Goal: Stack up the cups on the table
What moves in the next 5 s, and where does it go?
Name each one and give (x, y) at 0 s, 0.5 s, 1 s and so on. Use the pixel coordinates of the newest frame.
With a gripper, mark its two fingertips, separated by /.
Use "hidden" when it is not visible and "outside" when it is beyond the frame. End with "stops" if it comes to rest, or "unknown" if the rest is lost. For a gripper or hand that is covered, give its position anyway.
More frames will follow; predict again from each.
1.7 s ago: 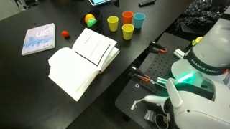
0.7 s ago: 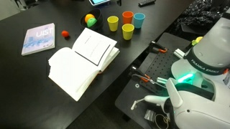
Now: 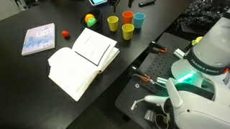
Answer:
yellow cup: (113, 23) (113, 23) (113, 23) (113, 23) (113, 23) (113, 23) (114, 23) (115, 16) (116, 9) (125, 2) (128, 1)
gripper: (129, 7)/(114, 12) (130, 14)/(116, 18) (126, 17)/(113, 20) (120, 19)/(109, 25) (117, 19)/(109, 26) (114, 19)/(108, 26) (112, 23)/(109, 26) (113, 22)/(113, 23) (113, 10)/(113, 11) outside/(121, 0) outside

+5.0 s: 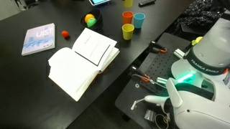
yellow cup: (128, 1) (129, 4) (130, 7) (129, 11) (128, 15) stops
gripper: outside (125, 4)/(125, 4) (126, 7)/(125, 8) (125, 9)/(124, 10) (125, 9)/(123, 10) (129, 4)/(121, 10) (132, 1)/(121, 8) (132, 8)/(121, 15) (136, 17)/(124, 25) (134, 23)/(123, 30) (131, 26)/(120, 33)

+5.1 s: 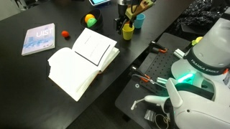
yellow cup: (128, 32) (128, 32) (129, 31) (129, 25) (128, 16) (127, 10) (125, 6) (126, 3) (128, 4) (129, 5) (128, 9)
gripper: (130, 27)/(120, 34) (128, 31)/(120, 36) (125, 32)/(123, 34) (126, 25)/(125, 26) (124, 15)/(124, 16) (121, 8)/(121, 9) (120, 4)/(120, 4) outside outside (125, 3)/(124, 3) (126, 4)/(125, 4)

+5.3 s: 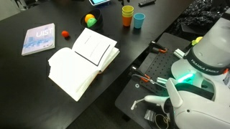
blue cup: (139, 20) (139, 20) (139, 20) (139, 20) (139, 20) (139, 20) (139, 20) (139, 21) (141, 19) (143, 16) (141, 7)
gripper: (128, 2)/(123, 5) outside/(119, 2) (134, 0)/(123, 5) (141, 9)/(132, 16) (141, 12)/(133, 20) (141, 14)/(133, 21) (140, 16)/(133, 23) (140, 21)/(134, 26) (137, 23)/(136, 25) (141, 21)/(141, 22) (137, 4)/(136, 4)

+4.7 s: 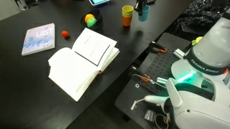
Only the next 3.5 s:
blue cup: (144, 13) (138, 2) hidden (129, 0) (128, 1) (129, 4) (128, 10) (128, 10)
gripper: (140, 15)/(140, 15) outside outside outside outside (125, 2)/(124, 3) (126, 2)/(123, 5) outside/(120, 3)

